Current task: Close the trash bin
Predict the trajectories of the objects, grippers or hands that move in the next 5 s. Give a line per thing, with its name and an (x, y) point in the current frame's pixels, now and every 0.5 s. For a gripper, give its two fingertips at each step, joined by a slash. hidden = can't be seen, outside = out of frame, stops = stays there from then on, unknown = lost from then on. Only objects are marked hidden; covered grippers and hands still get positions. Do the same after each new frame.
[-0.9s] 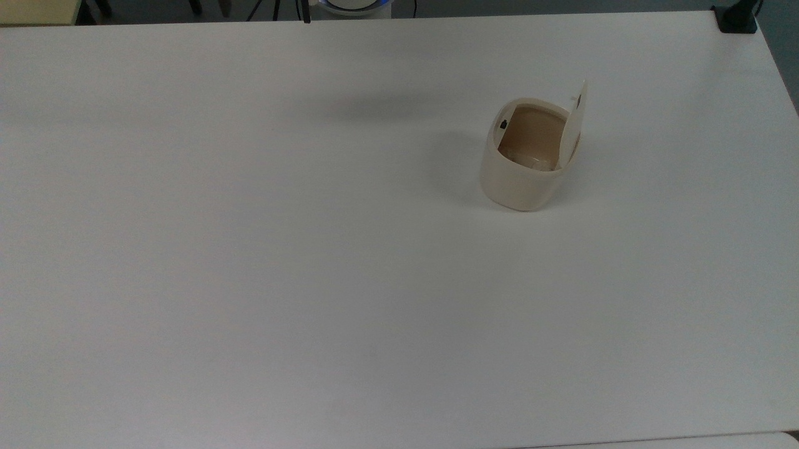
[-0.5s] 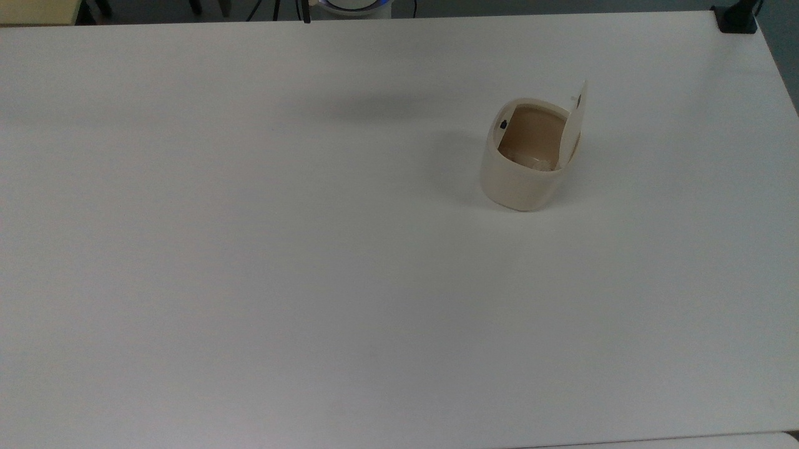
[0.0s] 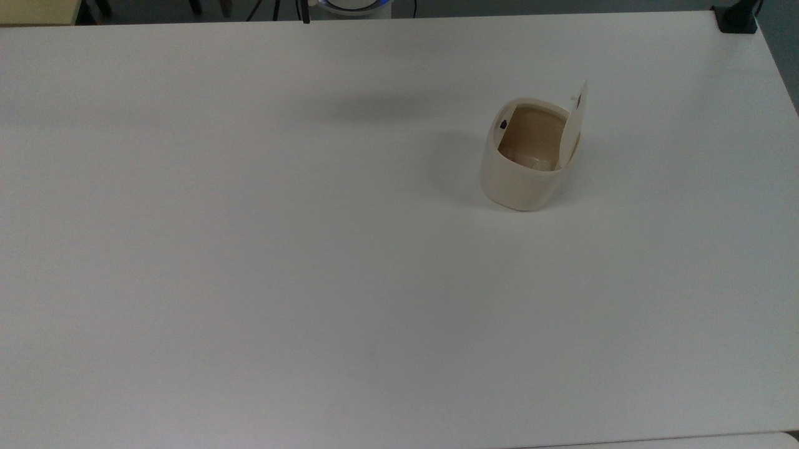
beige trash bin lid: (573, 126) (573, 126) (573, 126) (573, 126) (573, 126) (573, 126) (572, 126) (563, 128) (548, 130) (536, 135) (536, 136)
gripper: (235, 16)/(304, 21) (256, 25)/(286, 26) (275, 29)/(279, 29) (379, 54)/(382, 53) (523, 83)/(526, 81) (619, 86)/(622, 84) (622, 111)/(625, 109) (577, 118)/(579, 115) (540, 116)/(542, 114) (527, 130)/(528, 127) (525, 134)/(527, 132)

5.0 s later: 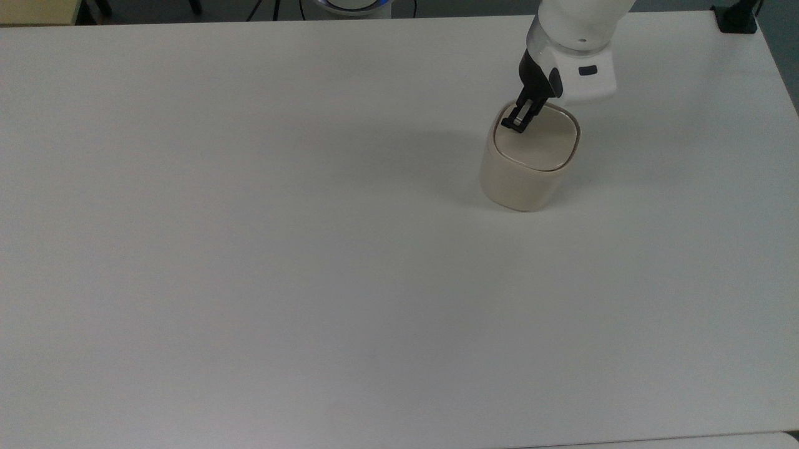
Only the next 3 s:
gripper: (525, 134)/(527, 132) (483, 120)/(486, 118) (329, 80)/(333, 79) (261, 20)/(262, 20) (274, 26)/(289, 25) (260, 23)/(318, 22) unknown

